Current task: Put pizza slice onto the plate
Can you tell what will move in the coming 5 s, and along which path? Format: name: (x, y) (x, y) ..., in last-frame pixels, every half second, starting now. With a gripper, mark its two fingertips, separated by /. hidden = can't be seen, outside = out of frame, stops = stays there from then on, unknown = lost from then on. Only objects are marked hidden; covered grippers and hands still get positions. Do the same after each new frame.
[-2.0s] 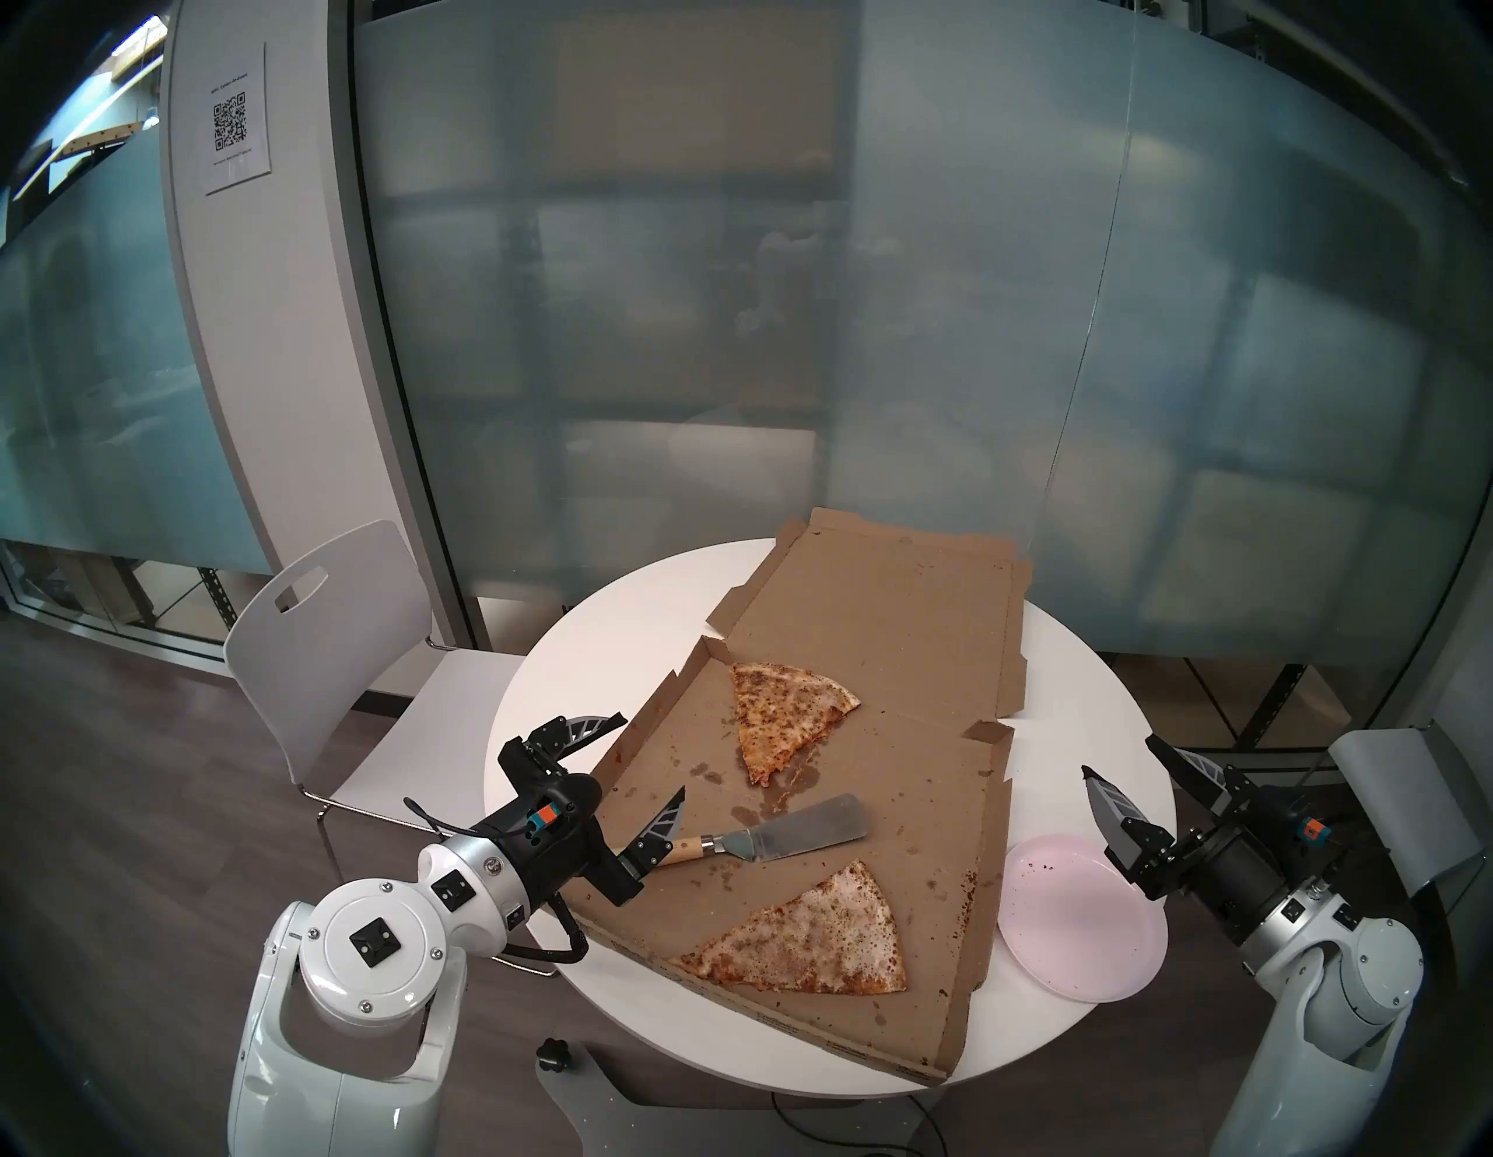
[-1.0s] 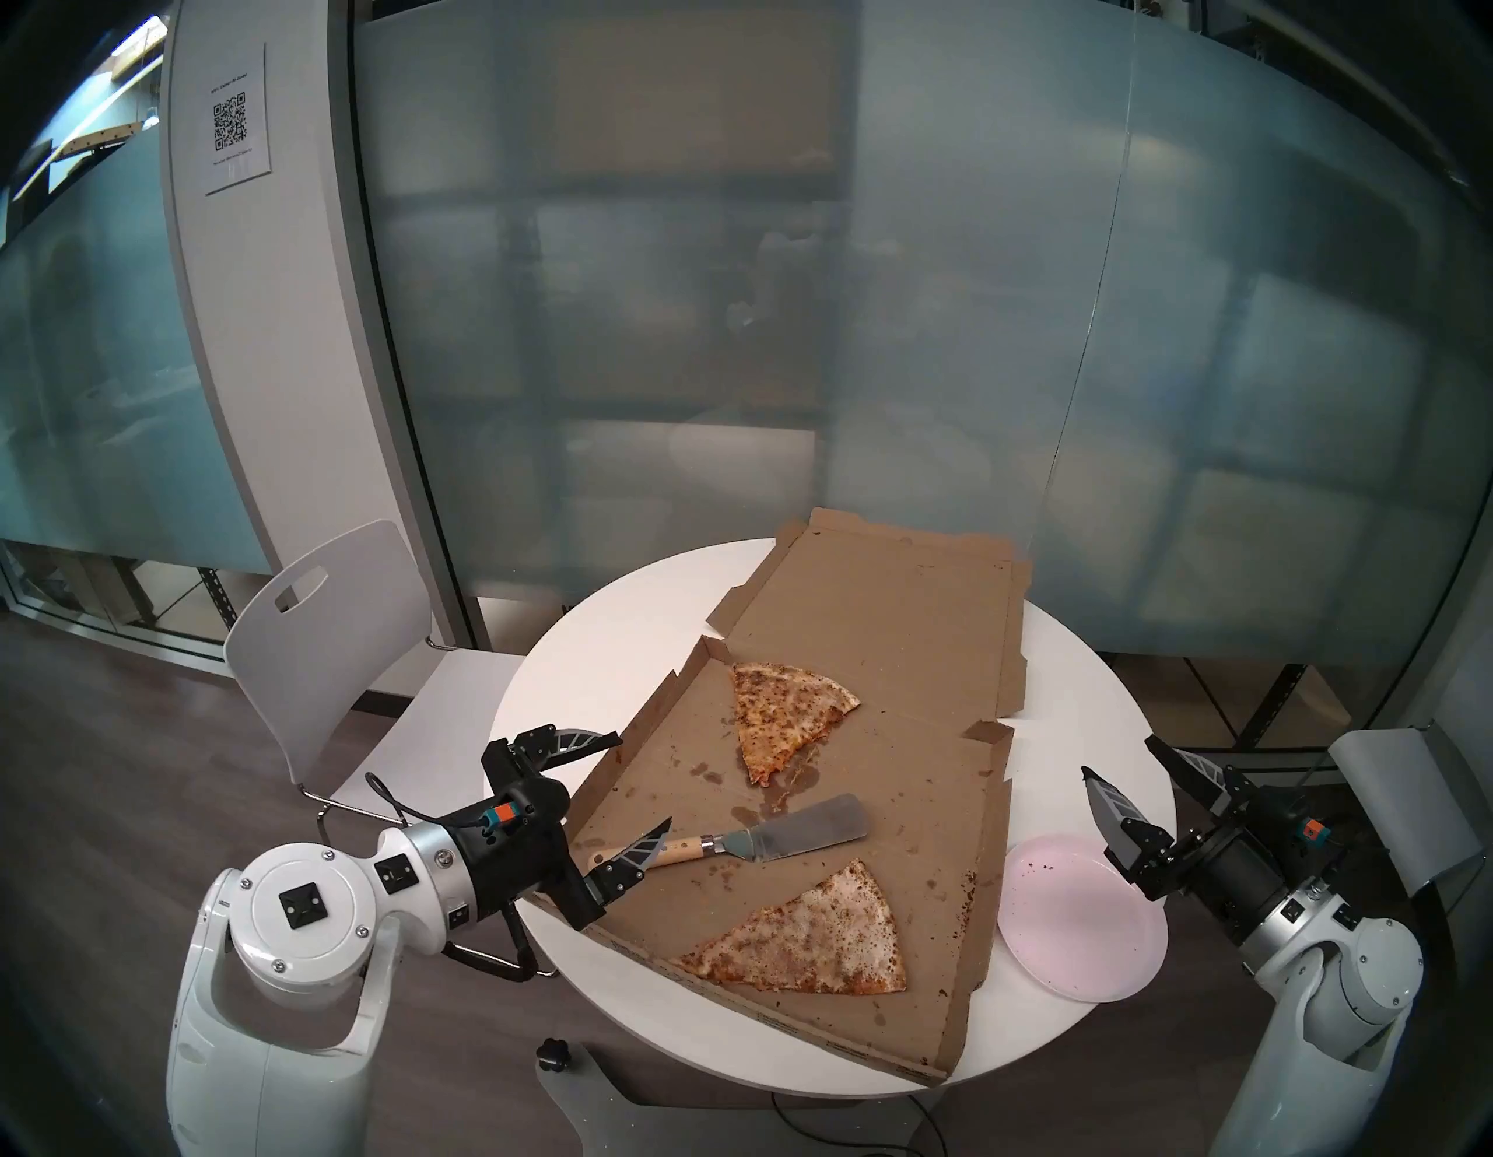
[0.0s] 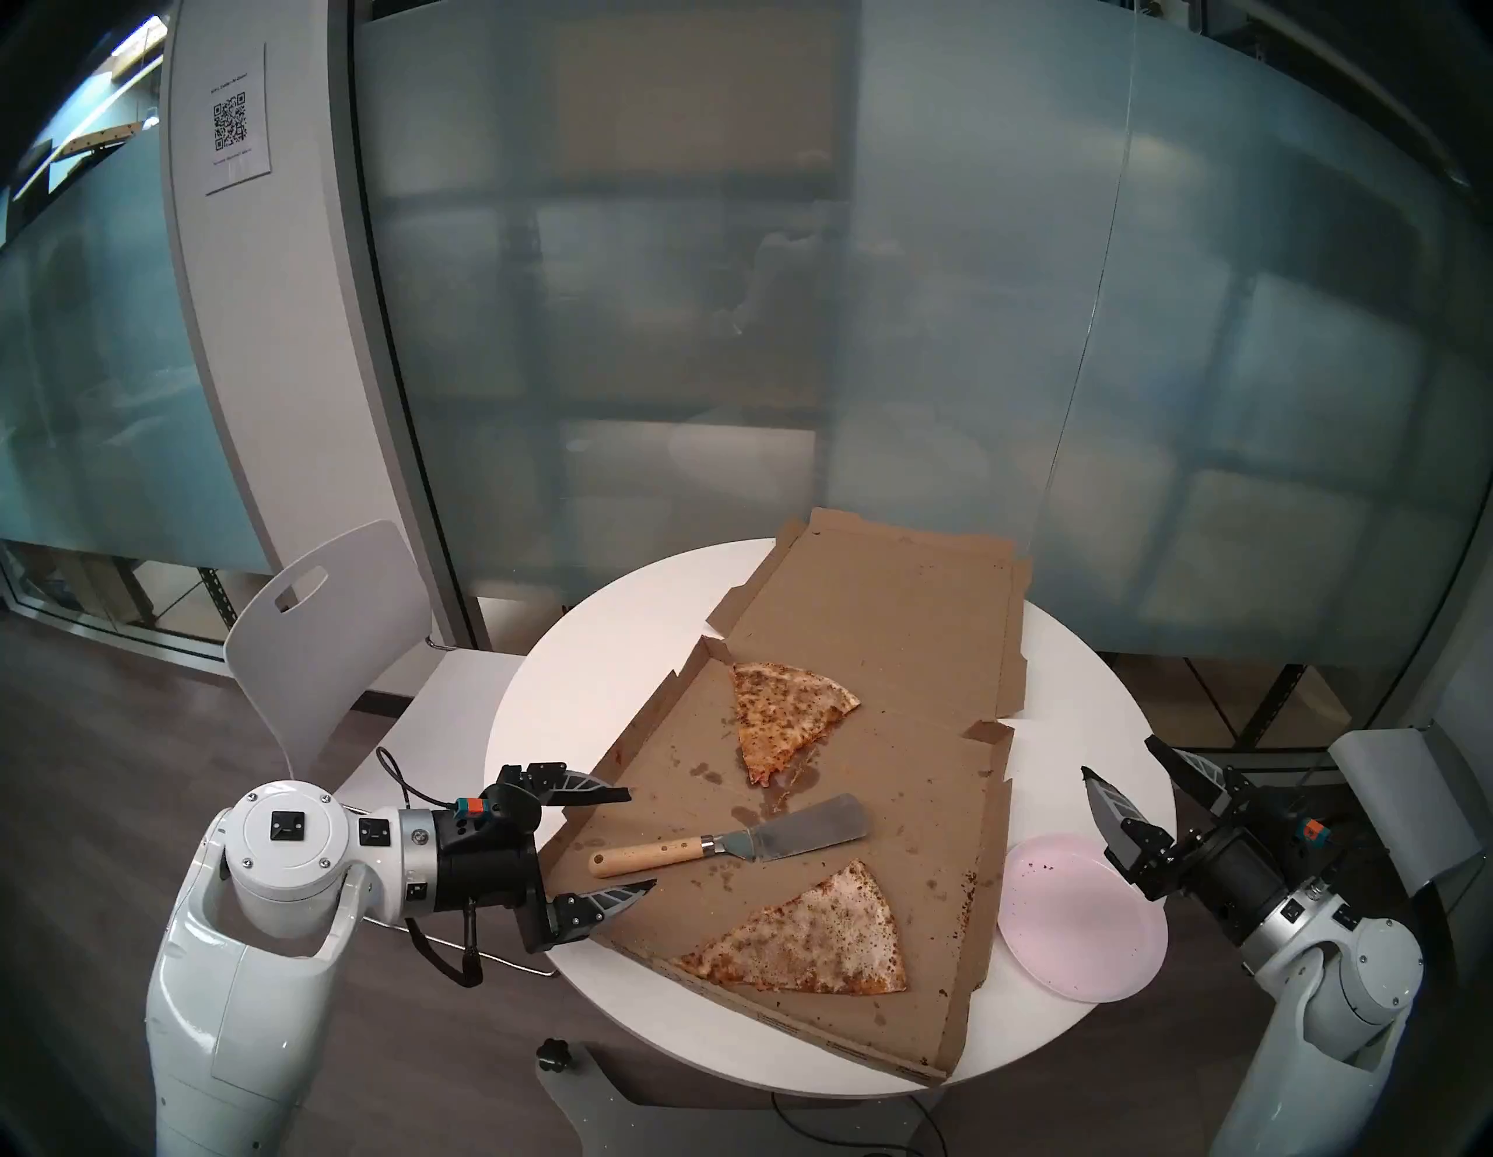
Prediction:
robot's left gripper: (628, 801)/(654, 880) (628, 819)/(646, 894) (631, 817)/(645, 889) (637, 816)/(651, 884) (652, 822)/(664, 886) (656, 827)/(666, 890) (661, 819)/(671, 883) (660, 827)/(669, 890) (659, 826)/(668, 889) (662, 840)/(666, 879) (663, 855)/(665, 873)

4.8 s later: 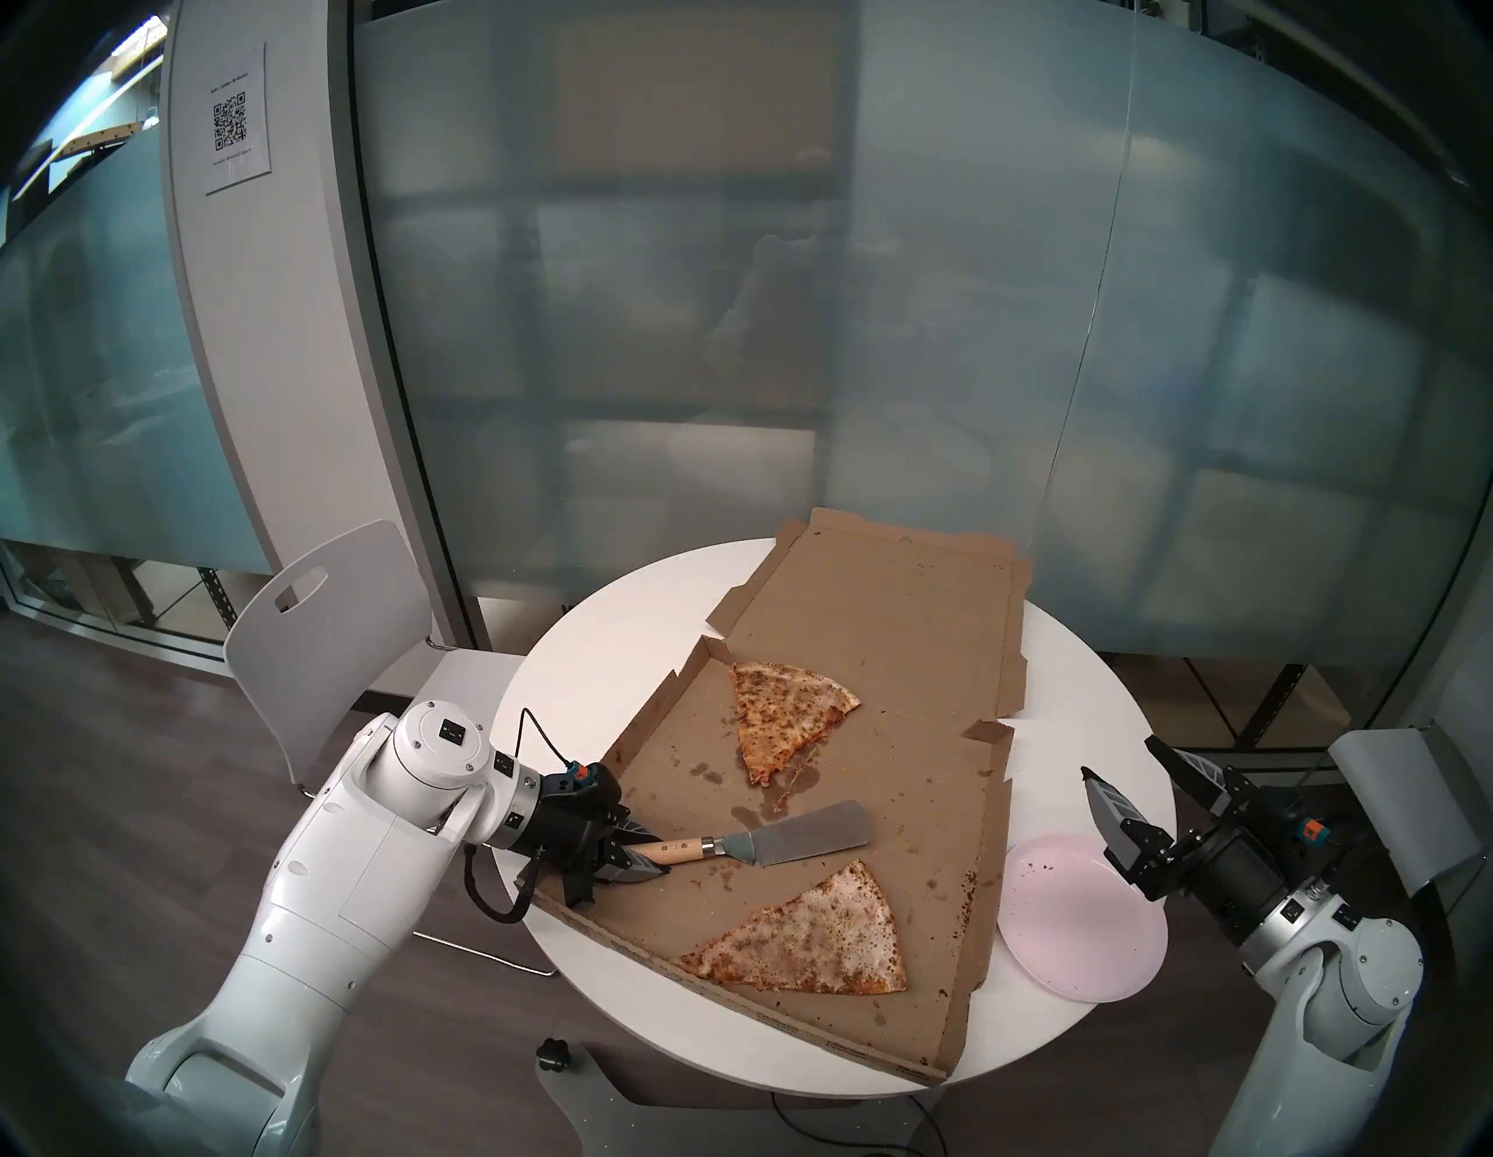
spatula with wooden handle: (739, 844) (732, 856) (725, 842) (707, 848) (695, 855) (693, 867) (687, 879) (684, 887) (689, 896) (702, 907) (710, 927)
large pizza slice: (817, 940) (810, 949) (810, 949) (810, 949) (810, 949) (808, 952) (803, 959) (802, 961) (802, 961) (804, 961) (812, 974)
robot's left gripper: (663, 849)/(666, 876) (658, 860)/(659, 878) (650, 845)/(651, 862) (630, 844)/(629, 862) (618, 842)/(616, 860) (618, 854)/(615, 871) (611, 859)/(606, 876) (609, 859)/(602, 876) (616, 862)/(608, 879) (629, 870)/(622, 887) (641, 891)/(634, 908)

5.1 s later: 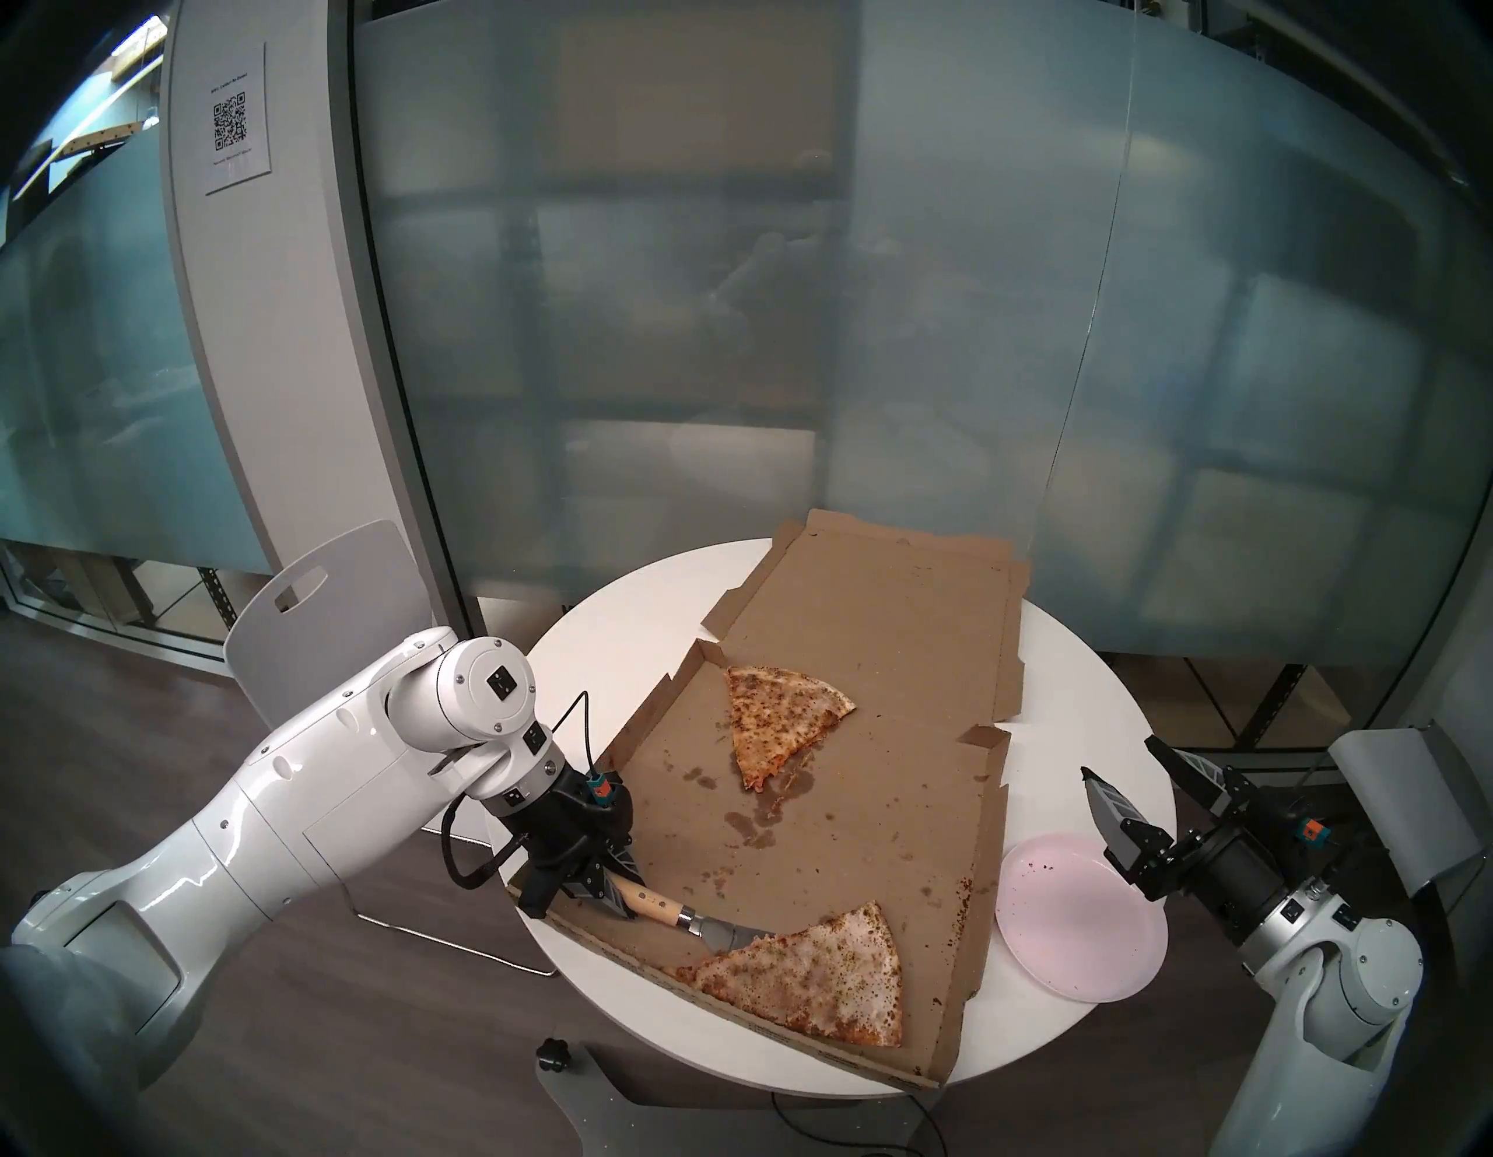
spatula with wooden handle: (712, 931) (712, 940) (719, 934) (725, 928) (723, 919) (728, 900) (745, 885) (761, 869) (783, 852) (826, 836) (863, 828)
large pizza slice: (814, 977) (814, 984) (821, 977) (828, 970) (824, 959) (828, 940) (847, 923) (865, 907) (888, 890) (930, 873) (963, 865)
robot's left gripper: (641, 897)/(633, 914) (641, 908)/(634, 926) (650, 899)/(644, 917) (656, 899)/(650, 917) (652, 894)/(646, 912) (653, 877)/(648, 895) (660, 866)/(655, 884) (665, 849)/(661, 868) (703, 827)/(699, 845) (745, 812)/(741, 830) (784, 806)/(781, 823)
robot's right gripper: (1148, 749)/(1087, 773) (1148, 749)/(1087, 773) (1148, 749)/(1087, 773) (1148, 749)/(1087, 773) (1148, 749)/(1087, 773) (1148, 749)/(1087, 773) (1148, 749)/(1087, 773) (1177, 746)/(1114, 764) (1211, 748)/(1147, 762) (1233, 756)/(1170, 769) (1254, 762)/(1192, 774)

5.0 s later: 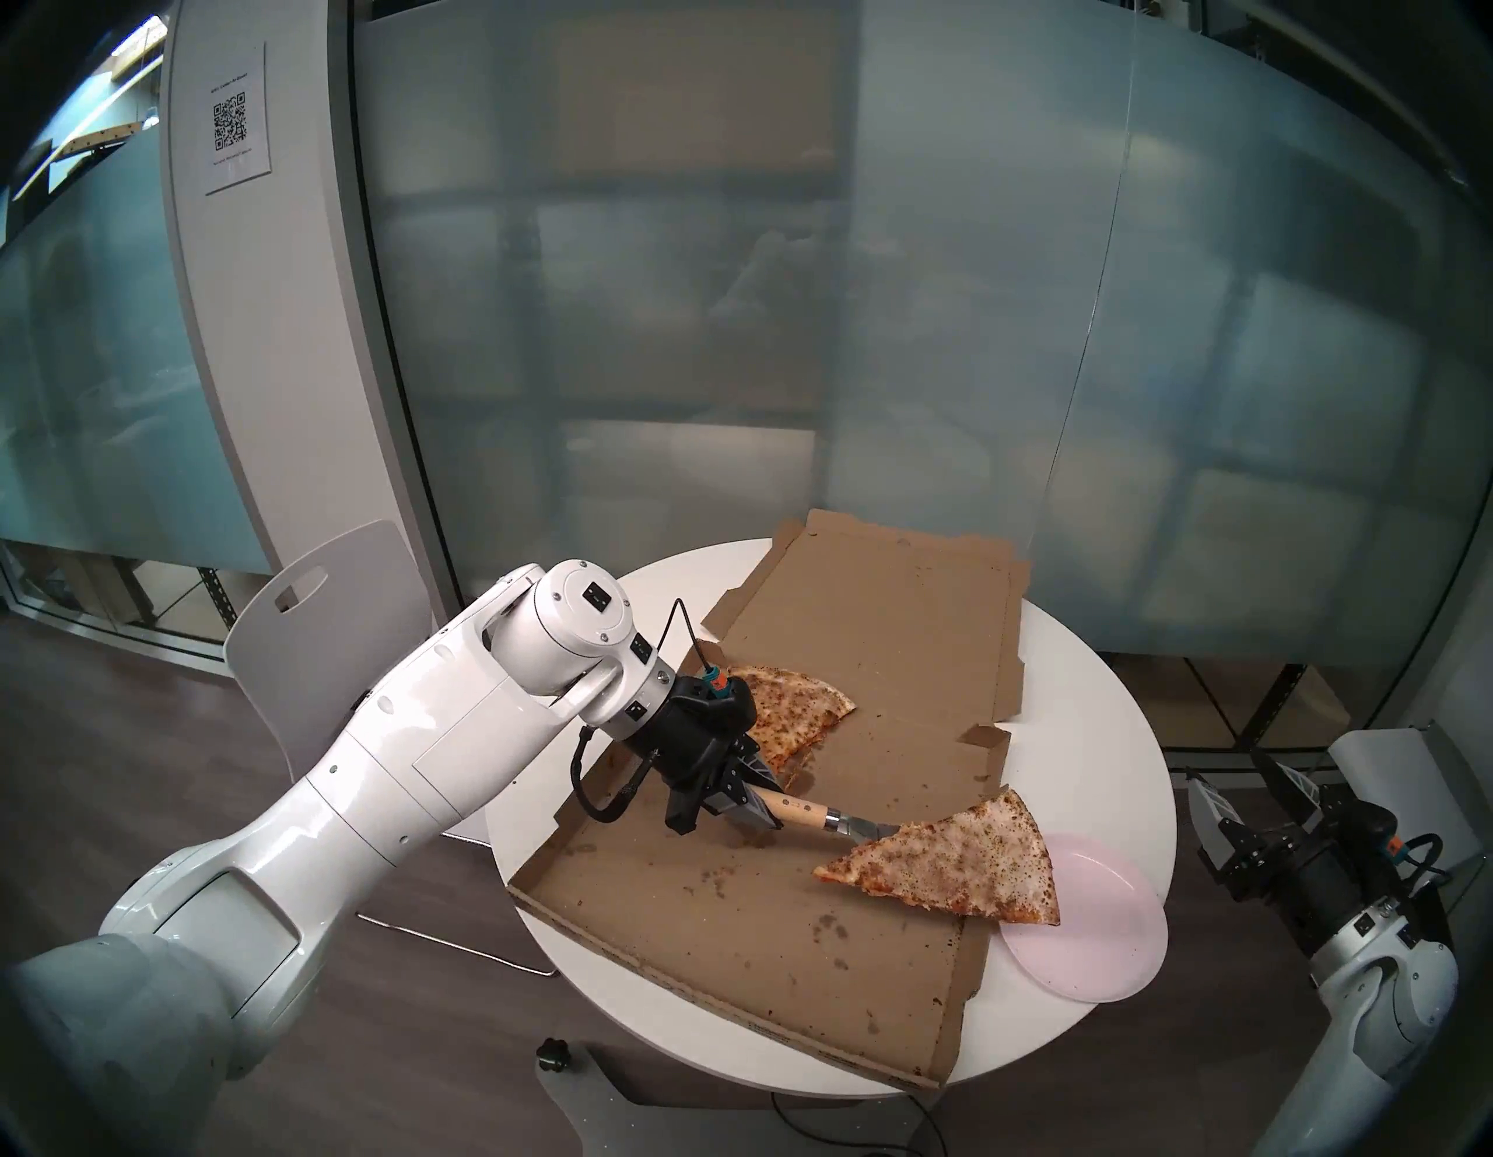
spatula with wooden handle: (863, 828) (895, 829) (926, 830) (958, 834) (977, 835) (986, 849) (993, 847) (1001, 840) (1004, 841) (1011, 844) (1024, 848)
large pizza slice: (963, 865) (993, 868) (1022, 870) (1052, 875) (1071, 877) (1079, 895) (1084, 889) (1089, 883) (1088, 886) (1093, 887) (1110, 883)
robot's left gripper: (784, 806)/(781, 823) (823, 806)/(821, 822) (853, 806)/(850, 822) (887, 810)/(884, 826) (907, 808)/(904, 824) (918, 821)/(916, 837) (926, 816)/(924, 831) (937, 809)/(936, 824) (938, 814)/(936, 829) (946, 807)/(944, 823) (953, 827)/(954, 844)
robot's right gripper: (1254, 762)/(1192, 774) (1262, 766)/(1201, 778) (1271, 767)/(1211, 778) (1288, 773)/(1229, 783) (1299, 776)/(1241, 786) (1302, 773)/(1245, 783) (1312, 777)/(1257, 786) stops

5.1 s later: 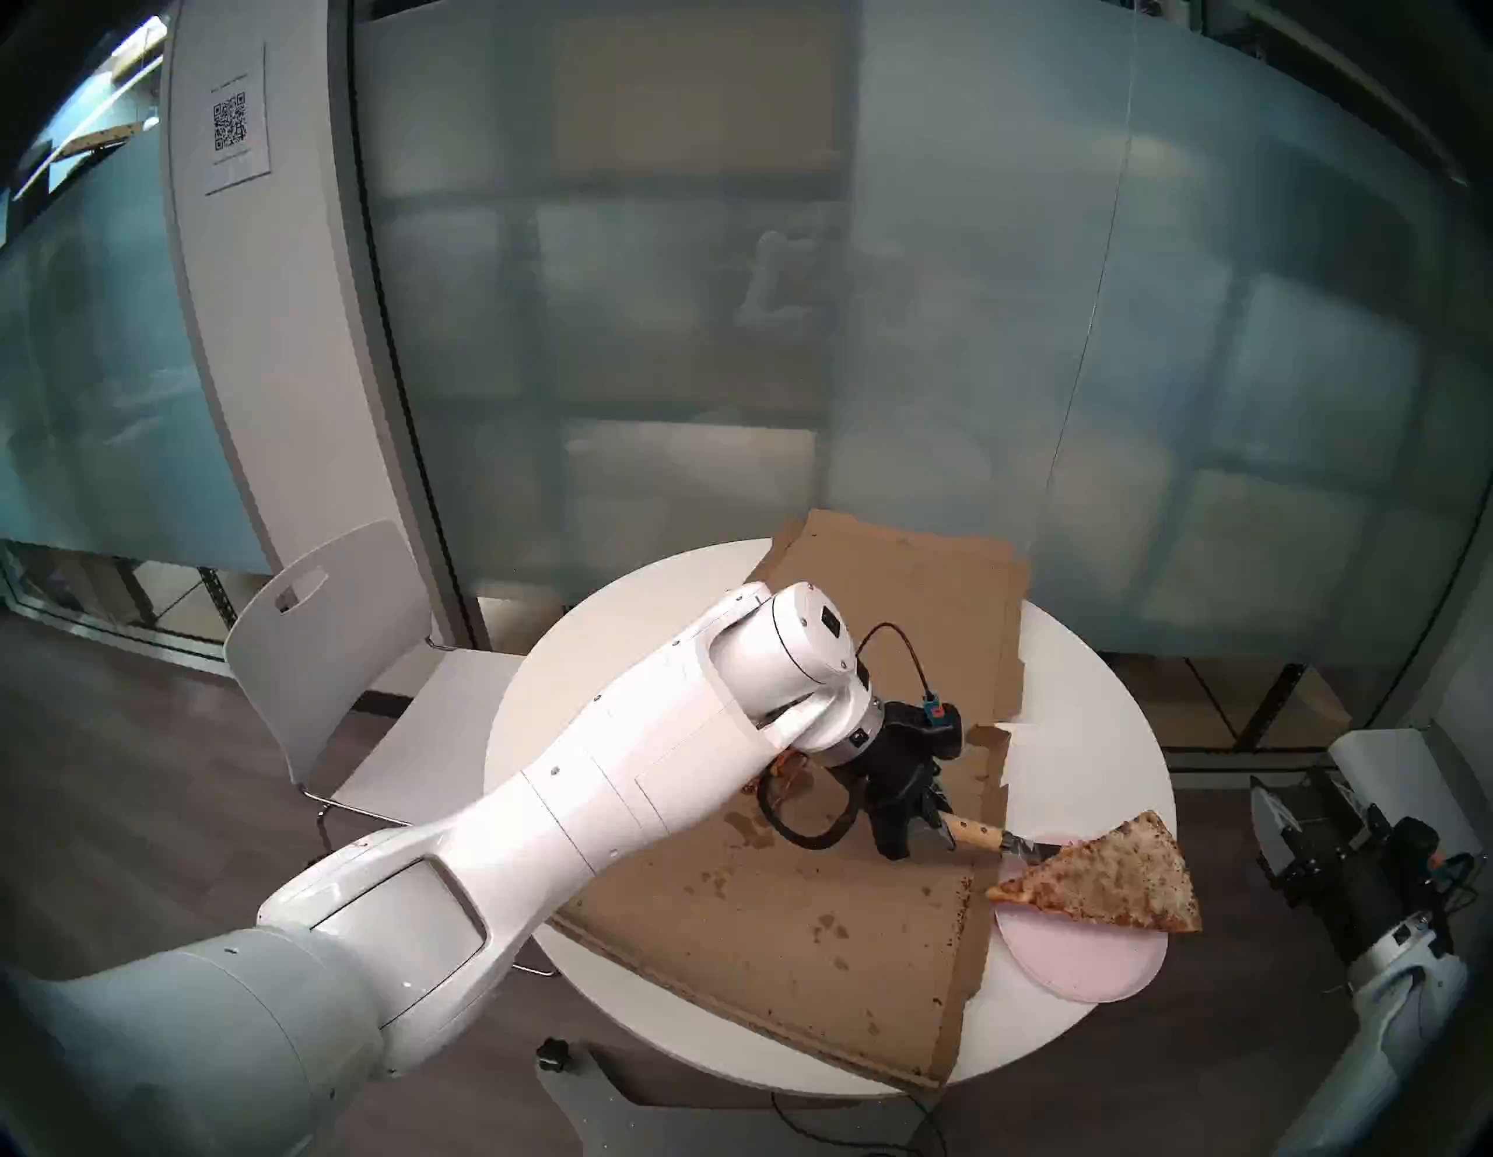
spatula with wooden handle: (1026, 849) (1032, 849) (1035, 855) (1035, 867) (1024, 872) (1018, 876) (1013, 887) (1007, 884) (1001, 877) (995, 873) (990, 869)
robot's left gripper: (952, 828)/(954, 845) (955, 838)/(959, 856) (960, 855)/(966, 873) (962, 874)/(968, 893) (947, 875)/(954, 894) (947, 881)/(953, 901) (935, 882)/(939, 902) (921, 869)/(924, 888) (921, 861)/(923, 881) (911, 861)/(912, 882) (896, 838)/(895, 858)

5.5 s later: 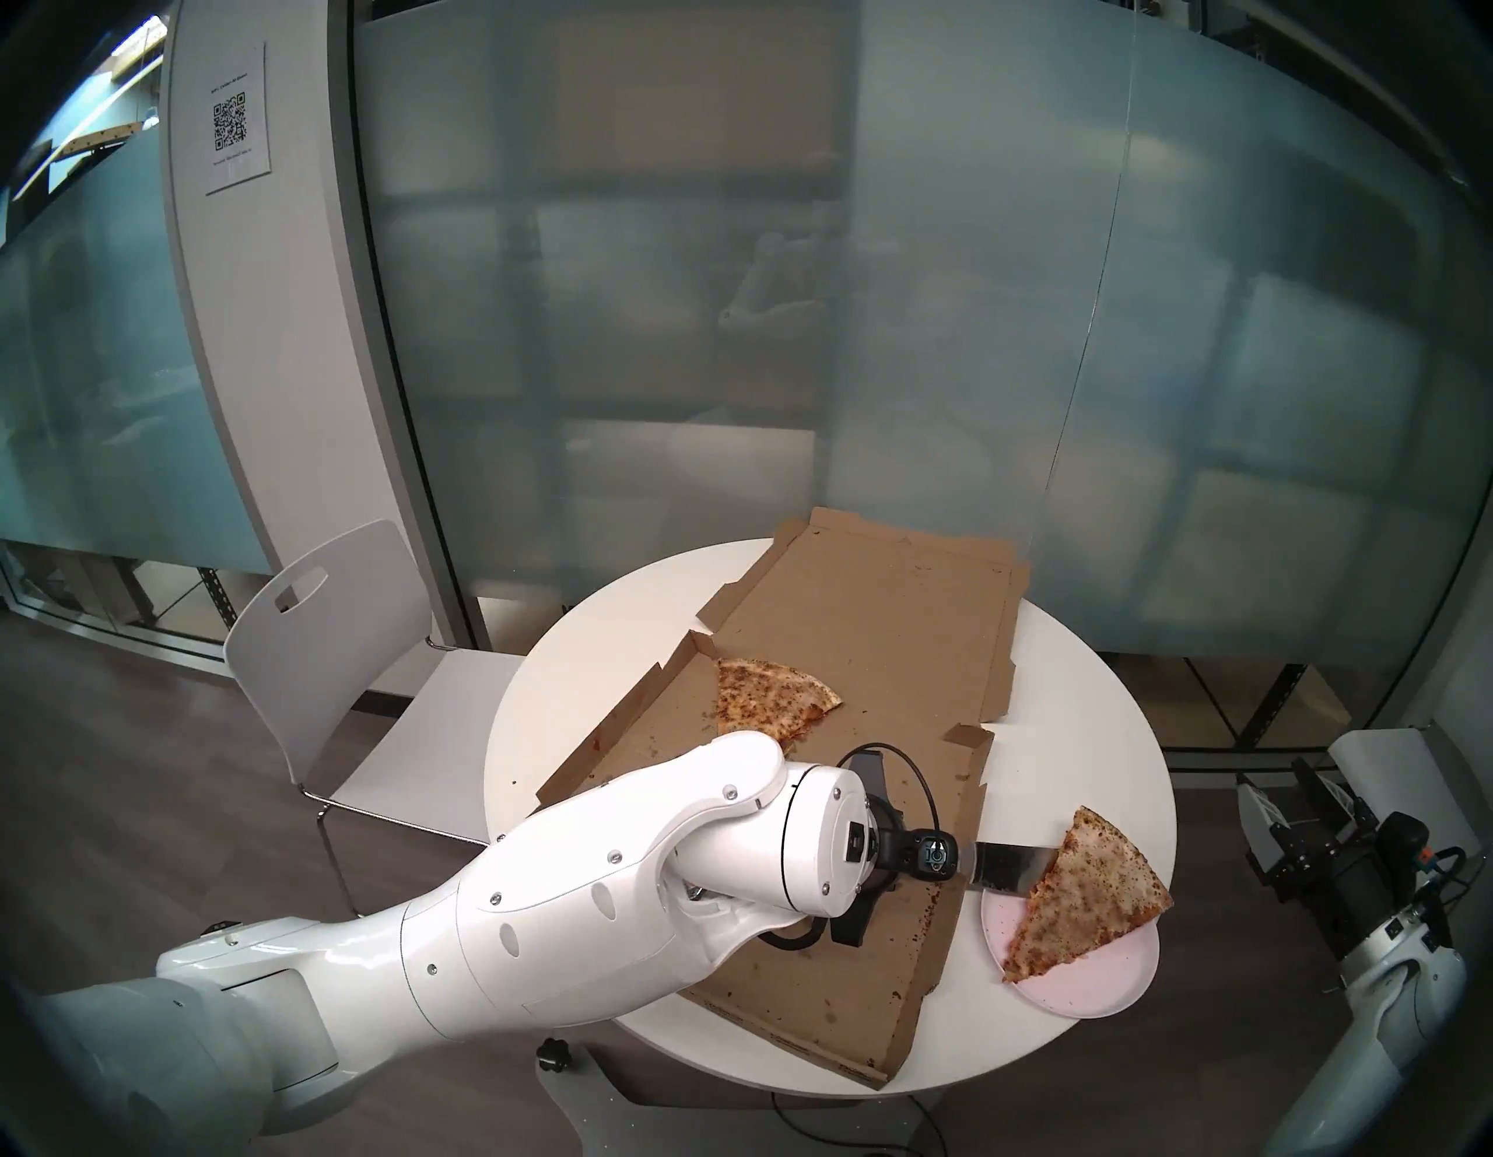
spatula with wooden handle: (984, 865) (987, 863) (988, 842) (995, 820) (1007, 807) (1000, 821) (962, 837) (905, 841) (849, 844) (818, 837) (800, 833)
robot's left gripper: (897, 839)/(895, 859) (897, 832)/(894, 853) (898, 805)/(895, 825) (903, 785)/(898, 805) (908, 784)/(908, 806) (892, 814)/(895, 837) (858, 835)/(861, 858) (806, 851)/(810, 874) (754, 854)/(760, 876) (725, 851)/(732, 872) (706, 856)/(714, 874)
robot's right gripper: (1295, 772)/(1243, 780) (1296, 771)/(1244, 780) (1294, 770)/(1242, 778) (1293, 768)/(1241, 777) (1287, 766)/(1234, 775) (1283, 762)/(1229, 771) (1279, 762)/(1226, 773) (1270, 761)/(1216, 772) (1262, 759)/(1207, 769) stops

